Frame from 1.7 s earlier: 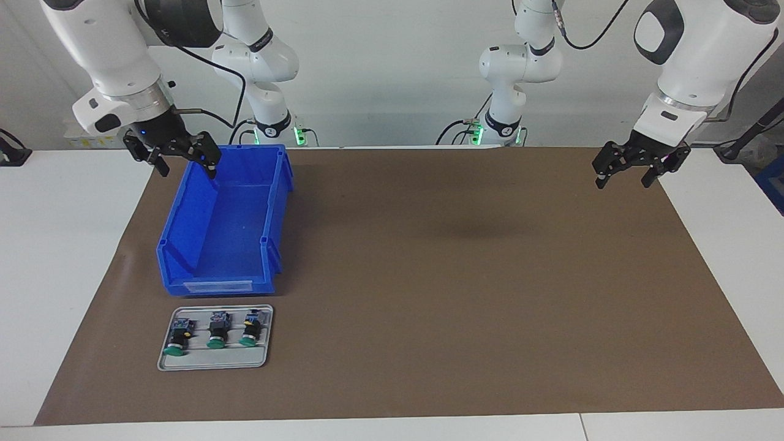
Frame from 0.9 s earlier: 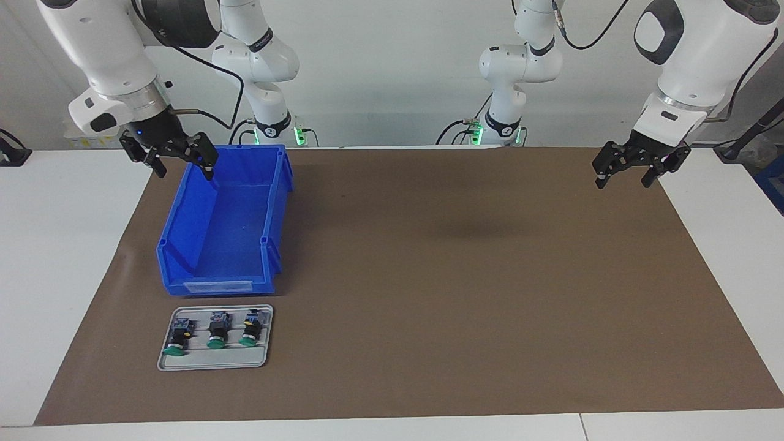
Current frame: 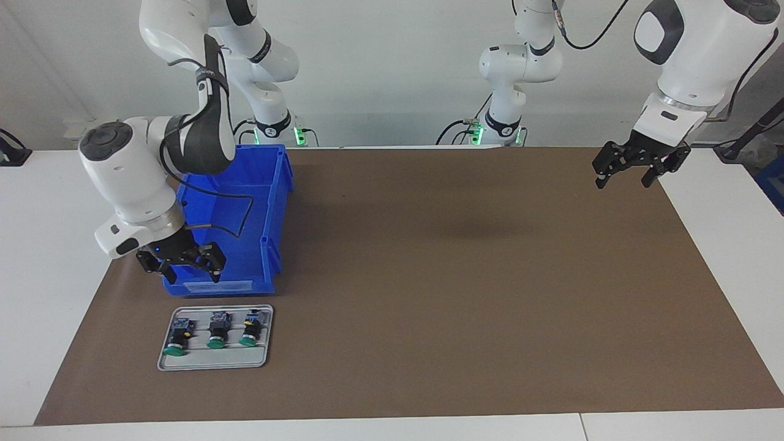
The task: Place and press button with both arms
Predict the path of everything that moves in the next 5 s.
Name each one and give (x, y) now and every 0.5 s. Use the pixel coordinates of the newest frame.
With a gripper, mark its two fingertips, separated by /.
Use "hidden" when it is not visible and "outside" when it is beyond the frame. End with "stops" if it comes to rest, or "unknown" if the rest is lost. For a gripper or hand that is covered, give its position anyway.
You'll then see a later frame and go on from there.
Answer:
green-capped push button: (218, 330) (218, 330) (218, 330) (217, 330) (211, 329) (244, 299) (325, 264) (375, 243) (403, 243) (428, 246) (440, 248)
robot's right gripper: (175, 282)/(216, 281) (185, 317)/(223, 314) (197, 327)/(232, 324) (203, 328)/(228, 326) (198, 325)/(216, 325) (243, 289)/(259, 295) (323, 259)/(332, 270) (381, 233)/(385, 245) (422, 235)/(423, 247) (443, 240)/(443, 251) (441, 244)/(441, 255)

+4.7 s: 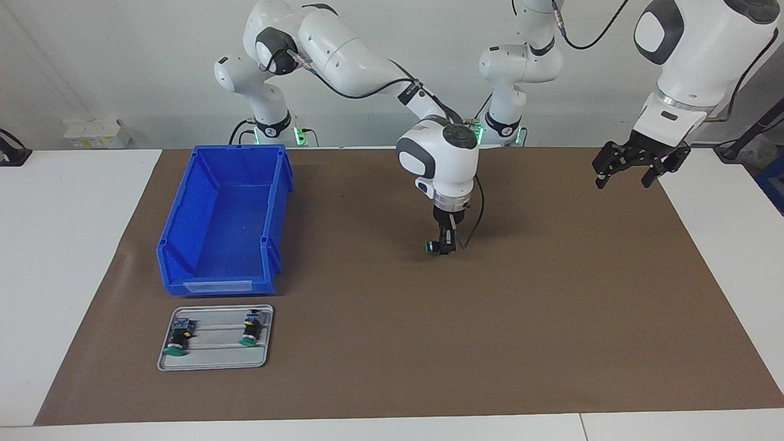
robot's left gripper: (603, 185)/(646, 183) (603, 185)/(646, 183) (603, 185)/(646, 183) (598, 185)/(642, 183) (571, 183)/(615, 185) (543, 178)/(587, 185) (521, 172)/(553, 198) (490, 168)/(505, 199) (459, 192)/(468, 218) (444, 208)/(454, 233) (433, 223)/(443, 247)
robot's right gripper: (443, 242)/(444, 253) (441, 241)/(442, 256) (432, 228)/(435, 253) (384, 223)/(393, 248) (330, 216)/(345, 241) (253, 186)/(283, 203) (200, 184)/(240, 191) (189, 179)/(232, 183) stops

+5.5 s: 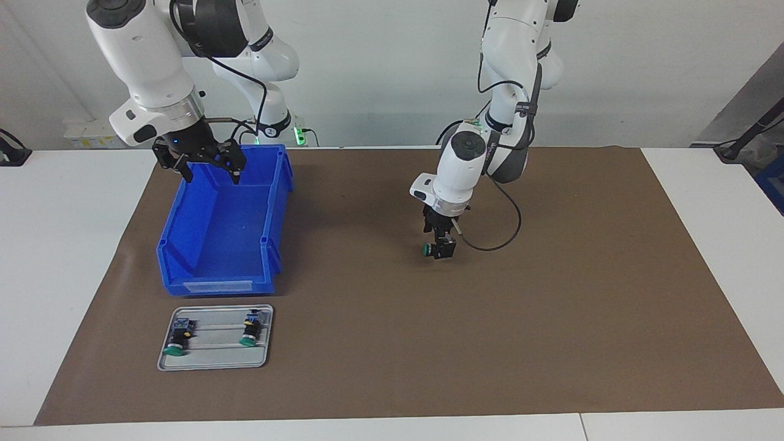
green-capped push button: (439, 250) (439, 250) (438, 250) (438, 250) (437, 250) (437, 250) (438, 250) (441, 251) (448, 255) (455, 255) (457, 249)
robot's left gripper: (427, 233)/(438, 257) (427, 237)/(437, 262) (427, 238)/(437, 262) (428, 239)/(437, 261) (428, 241)/(436, 262) (425, 242)/(433, 263) (425, 246)/(430, 260) (428, 250)/(432, 261) (436, 255)/(441, 267) (442, 251)/(449, 264) (446, 243)/(452, 257)

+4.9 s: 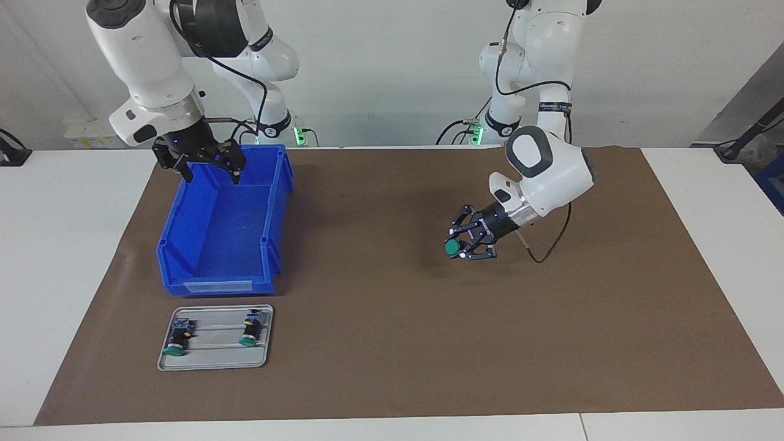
green-capped push button: (458, 250) (450, 245) (442, 240) stops
robot's left gripper: (447, 245)/(453, 258) (438, 238)/(445, 251) (431, 233)/(438, 246) (431, 236)/(438, 248) (426, 235)/(432, 247) (429, 235)/(435, 247) (429, 234)/(435, 246) (429, 229)/(438, 248) (430, 226)/(443, 251) (431, 227)/(446, 254) (434, 229)/(449, 255)

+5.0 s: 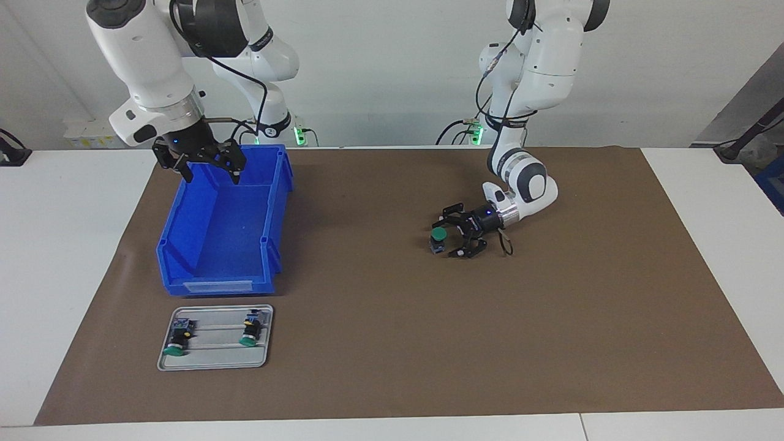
robot's left gripper: (434, 229)/(449, 255) (451, 232)/(465, 258) (461, 228)/(474, 259) (473, 216)/(486, 251) (503, 196)/(524, 229) (552, 180)/(589, 197) (575, 153)/(611, 163) (578, 161)/(605, 163) (585, 167)/(586, 167) (582, 172)/(583, 172) (565, 179)/(565, 179)

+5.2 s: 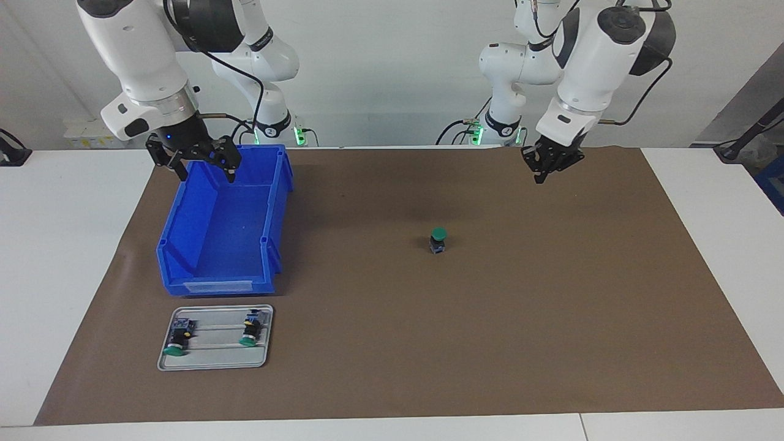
robot's left gripper: (540, 180)/(540, 180) (477, 205)/(477, 205) (452, 230)/(453, 230) (441, 234)/(442, 234) stops

